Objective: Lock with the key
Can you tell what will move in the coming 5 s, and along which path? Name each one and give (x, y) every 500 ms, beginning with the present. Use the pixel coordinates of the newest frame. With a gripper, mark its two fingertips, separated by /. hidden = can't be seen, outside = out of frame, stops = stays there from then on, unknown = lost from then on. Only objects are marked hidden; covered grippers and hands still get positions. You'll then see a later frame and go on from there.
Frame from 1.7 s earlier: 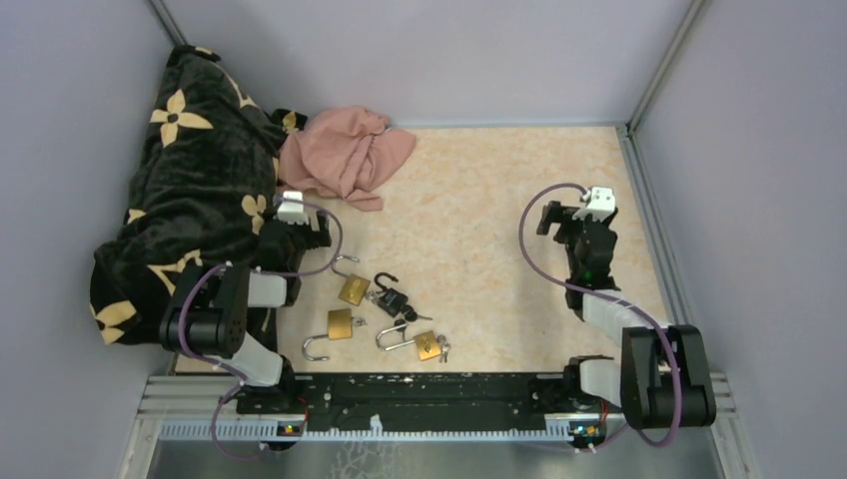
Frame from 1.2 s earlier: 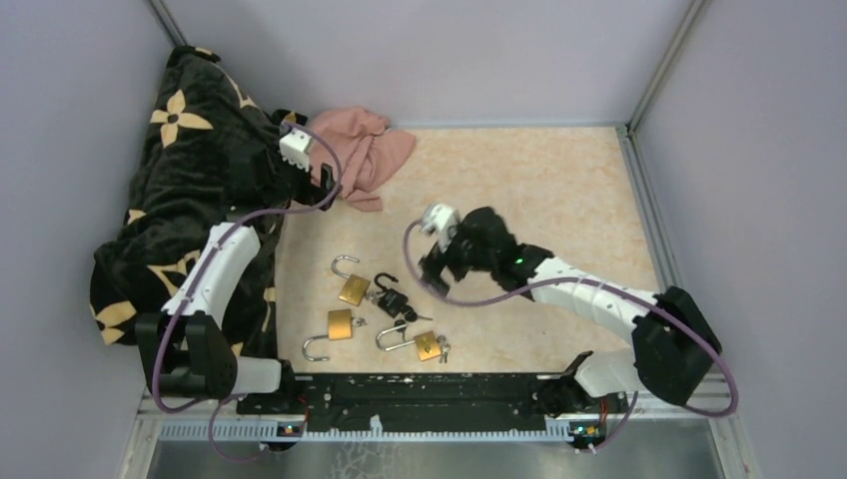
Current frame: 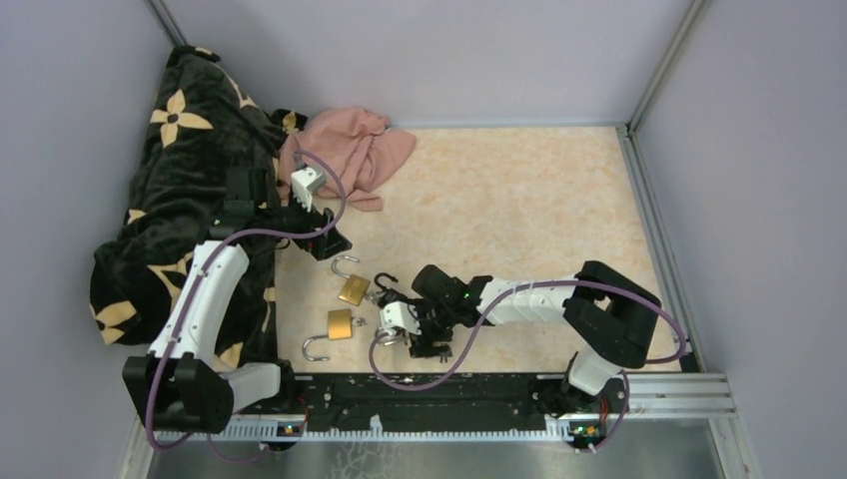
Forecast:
long-shackle brass padlock: (412, 341) (416, 339) (421, 335) (423, 329) (423, 326) (423, 326) (423, 322) (422, 316) (426, 318) stops
silver keys: (445, 352) (446, 354) (447, 356) (448, 353) (449, 350) (449, 349) hidden hidden hidden (447, 331) hidden
robot's left gripper: (329, 224)/(350, 243) (329, 232)/(348, 252) (359, 282)/(365, 304) (381, 285)/(377, 315) (402, 311)/(395, 341) (407, 312)/(406, 324) (408, 321)/(408, 321) (406, 313)/(406, 313) (408, 316)/(408, 316) (413, 316)/(413, 316) (414, 307)/(415, 323)
robot's right gripper: (425, 357)/(418, 327) (424, 353)/(422, 332) (430, 350)/(432, 328) (429, 346)/(433, 325) (429, 343)/(433, 322) (429, 342)/(433, 321) (430, 343)/(433, 322) (425, 333)/(438, 297) (436, 327)/(445, 295) (434, 327)/(435, 315) (434, 324)/(434, 320)

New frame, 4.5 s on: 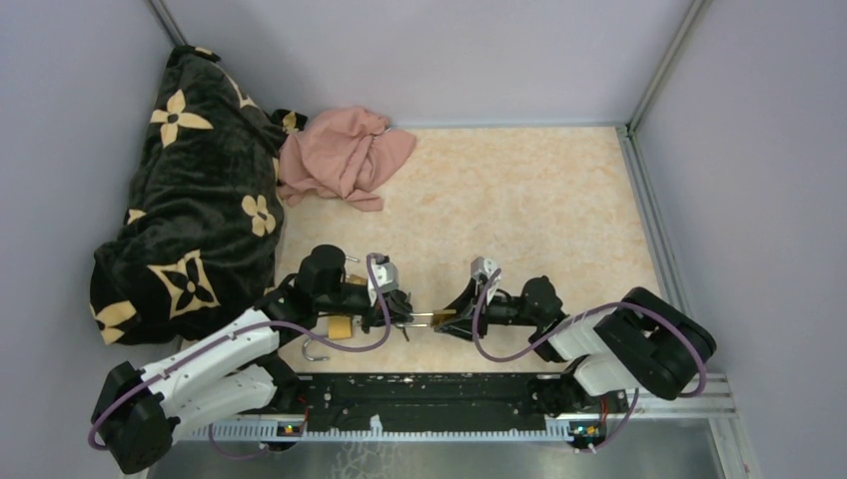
long-shackle brass padlock: (430, 319) (431, 319) (427, 292) (426, 286) (427, 282) (429, 276) (430, 271) (431, 265) (431, 257) (431, 254) (434, 278)
robot's left gripper: (413, 316)/(413, 316) (413, 304)/(415, 323) (397, 268)/(400, 288) (397, 283)/(397, 283) (402, 279)/(402, 279) (406, 273)/(406, 273) (412, 266)/(412, 266) (413, 258)/(413, 258) (416, 252)/(416, 252) (416, 250)/(416, 250) (419, 274)/(419, 274)
robot's right gripper: (434, 325)/(434, 316) (434, 323)/(434, 319) (433, 294)/(433, 289) (430, 289)/(431, 284) (429, 288)/(429, 283) (429, 283)/(429, 278) (429, 279)/(430, 274) (429, 270)/(430, 266) (428, 262)/(430, 257) (428, 259)/(430, 253) (433, 283)/(434, 276)

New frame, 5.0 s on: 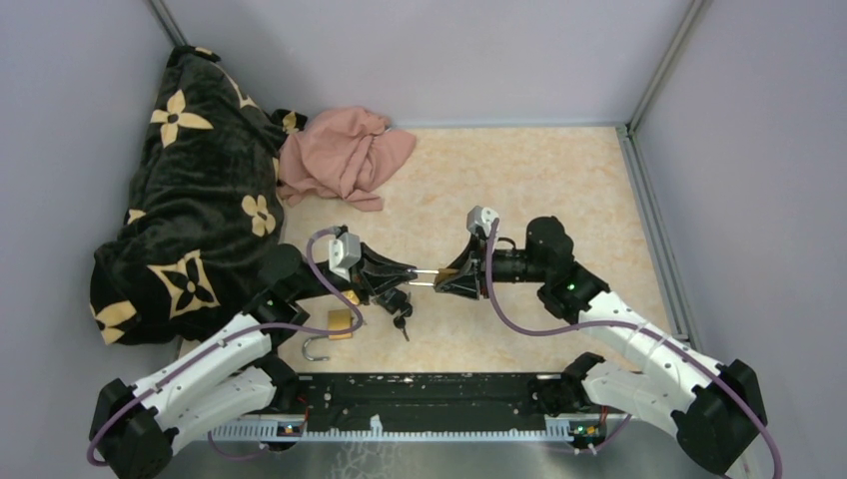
long-shackle brass padlock: (434, 278) (434, 279) (426, 289) (421, 294) (420, 295) (419, 295) (418, 295) (418, 295) (408, 284) (400, 279) (418, 276)
silver keys: hidden hidden (446, 303) (445, 306) (445, 308) (446, 304) (446, 302) (446, 303) (446, 293) (447, 285) (479, 248)
robot's left gripper: (419, 275)/(419, 275) (415, 273)/(415, 273) (412, 285)/(412, 285) (405, 288)/(405, 288) (403, 289)/(403, 289) (402, 288)/(402, 288) (402, 289)/(402, 289) (403, 288)/(403, 288) (390, 277)/(390, 277) (383, 275)/(383, 275) (407, 269)/(407, 269)
robot's right gripper: (433, 284)/(434, 277) (433, 286)/(433, 279) (430, 290)/(436, 258) (440, 314)/(443, 280) (437, 306)/(439, 284) (438, 305)/(440, 293) (437, 301)/(439, 291) (437, 298)/(437, 297) (441, 289)/(441, 289) (447, 286)/(447, 285) (477, 232)/(478, 232)

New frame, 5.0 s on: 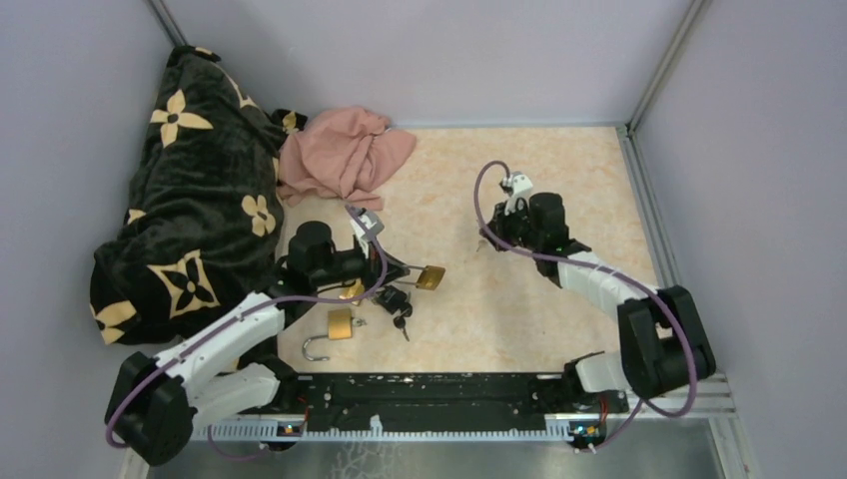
long-shackle brass padlock: (420, 275) (427, 263) (426, 266) (424, 271) (421, 278) (428, 266) (452, 252) (470, 245) (479, 245) stops
silver keys: (482, 245) (504, 236) (508, 234) hidden hidden hidden hidden hidden hidden hidden (508, 234)
robot's left gripper: (408, 268)/(408, 268) (416, 257)/(416, 257) (414, 260)/(414, 260) (411, 264)/(411, 264) (413, 270)/(413, 270) (400, 246)/(415, 278) (373, 249)/(395, 271) (357, 248)/(381, 264) (350, 245)/(375, 260) (348, 245)/(373, 260) (336, 241)/(363, 252)
robot's right gripper: (481, 230)/(482, 230) (499, 235)/(499, 235) (487, 226)/(516, 223) (434, 283)/(436, 247) (428, 283)/(428, 279) (434, 275)/(435, 272) (459, 253)/(461, 253) (473, 253)/(476, 254) (475, 245)/(487, 249) (472, 235)/(505, 231) (393, 290)/(411, 259)

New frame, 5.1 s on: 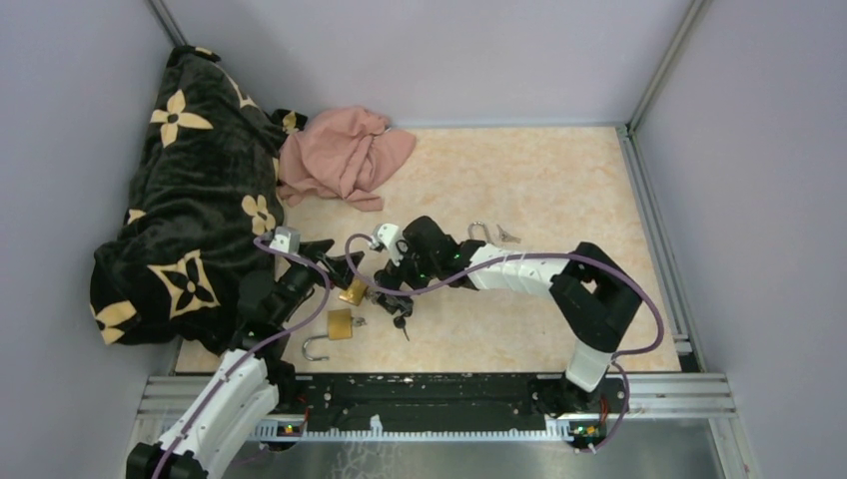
black padlock: (390, 292) (390, 292) (392, 291) (411, 283) (415, 274) (408, 277) stops
black-headed keys: (402, 322) (402, 322) (404, 319) (420, 314) (434, 301) (438, 307) (439, 311) (439, 310) (438, 308) (435, 300) (436, 292)
robot's left gripper: (333, 240)/(360, 250) (325, 239)/(353, 246) (324, 239)/(352, 245) (322, 239)/(351, 246) (366, 253)/(372, 288) (391, 266)/(386, 296) (395, 270)/(392, 284) (395, 278)/(395, 278) stops
robot's right gripper: (389, 301)/(405, 269) (389, 314)/(402, 285) (390, 305)/(397, 288) (408, 304)/(417, 286) (414, 295)/(421, 274) (411, 306)/(413, 281) (411, 309)/(412, 284) (412, 307)/(414, 282) (412, 306)/(414, 281) (406, 293)/(411, 266) (411, 285)/(424, 246)

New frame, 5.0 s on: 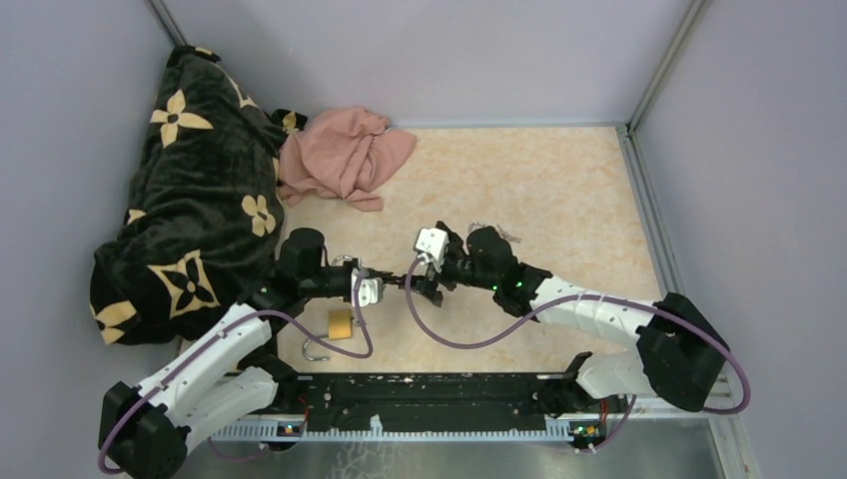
black-headed keys: (435, 292) (441, 287) (443, 286) (443, 287) (448, 291) stops
robot's right gripper: (409, 285)/(422, 246) (417, 292)/(423, 257) (416, 286)/(419, 266) (416, 282)/(417, 273) (421, 285)/(422, 275) (422, 284)/(423, 274) (422, 283)/(423, 273) (419, 286)/(422, 259) (419, 284)/(421, 265) (419, 282)/(419, 270) (419, 284)/(420, 273)

